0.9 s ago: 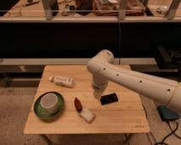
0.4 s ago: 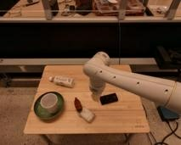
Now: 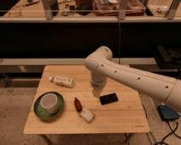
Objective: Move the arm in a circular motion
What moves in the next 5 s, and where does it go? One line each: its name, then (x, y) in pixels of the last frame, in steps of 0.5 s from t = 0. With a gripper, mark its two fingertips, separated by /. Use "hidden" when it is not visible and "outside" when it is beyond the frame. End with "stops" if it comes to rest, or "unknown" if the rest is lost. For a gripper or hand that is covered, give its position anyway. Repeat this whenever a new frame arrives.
robot's right gripper: (101, 90)/(97, 99) (92, 91)/(89, 101) (99, 86)/(97, 96) (104, 85)/(102, 95) (99, 87)/(97, 97) (103, 87)/(101, 98) (102, 89)/(101, 99) (102, 90)/(101, 101) (102, 94)/(102, 105) (100, 93)/(99, 104) (99, 91)/(98, 102)

